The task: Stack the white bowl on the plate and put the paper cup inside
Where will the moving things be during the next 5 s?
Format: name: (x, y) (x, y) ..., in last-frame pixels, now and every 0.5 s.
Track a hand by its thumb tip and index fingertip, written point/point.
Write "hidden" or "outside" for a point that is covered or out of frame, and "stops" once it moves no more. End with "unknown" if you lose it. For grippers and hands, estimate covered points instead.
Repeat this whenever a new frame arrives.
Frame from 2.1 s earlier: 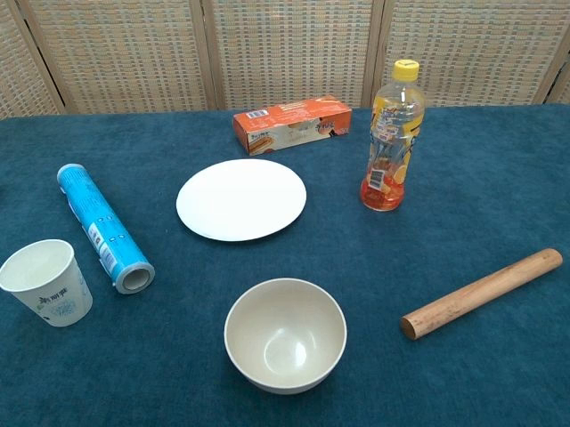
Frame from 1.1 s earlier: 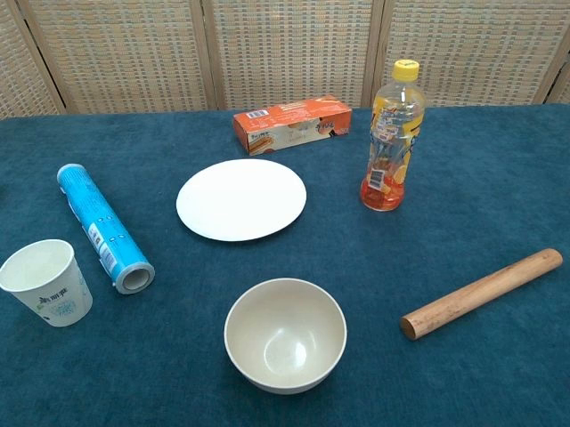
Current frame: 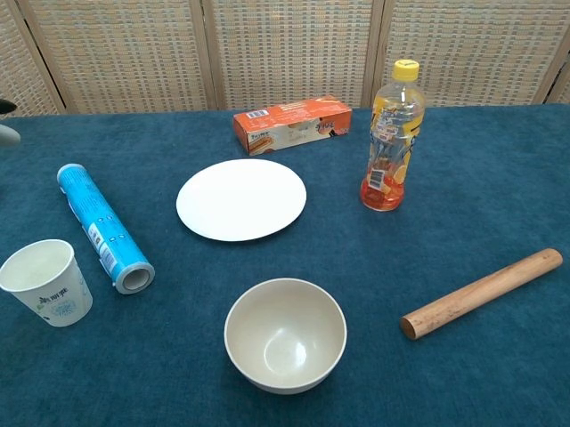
white bowl: (285, 335) (285, 335) (285, 335) (285, 335) (285, 335) (285, 335) (288, 332) (269, 307) (224, 196) (176, 145) (174, 144)
five-fingered robot hand: (0, 249)/(18, 139) (11, 323)/(95, 220) (95, 332)/(160, 268) (151, 336)/(203, 291) (186, 338)/(225, 308) (211, 346)/(242, 323) (229, 339)/(239, 335) (219, 298)/(227, 294) (177, 191)/(188, 185) (134, 138)/(142, 131) (139, 139)/(147, 132)

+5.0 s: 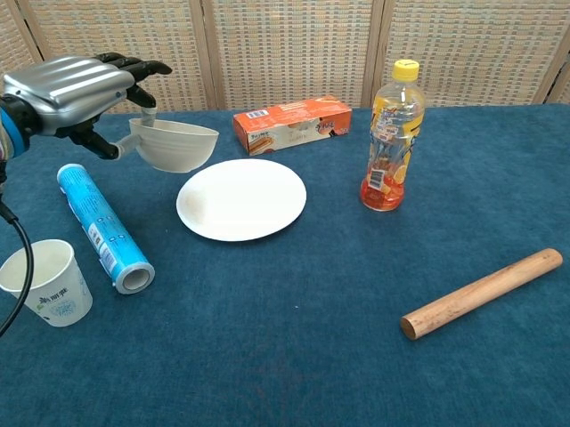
white bowl: (174, 144) (207, 153) (232, 162) (240, 167) (242, 174) (237, 178) stops
five-fingered robot hand: (139, 139)/(147, 132) (176, 148)/(183, 140) (204, 157)/(212, 150) (215, 162)/(222, 155) (218, 172)/(228, 160) (208, 194)/(233, 152) (153, 160)/(185, 97) (0, 224)/(44, 146) outside outside (8, 308)/(13, 266)

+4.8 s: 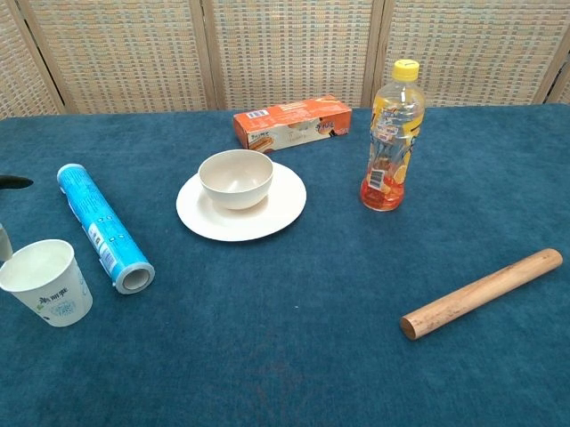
white paper cup: (48, 282) (47, 271) (45, 247) (89, 169) (161, 115) (218, 120) (234, 137) (231, 149) (234, 161) (235, 167) (234, 166)
five-fingered robot hand: (0, 311)/(7, 259) (21, 302)/(21, 276) (28, 279)/(22, 265) (76, 201)/(72, 181) (151, 141)/(153, 121) (208, 142)/(213, 125) (223, 157)/(229, 141) (217, 171)/(224, 155) (221, 181)/(229, 165) (224, 186)/(240, 157) (224, 124)/(252, 61)

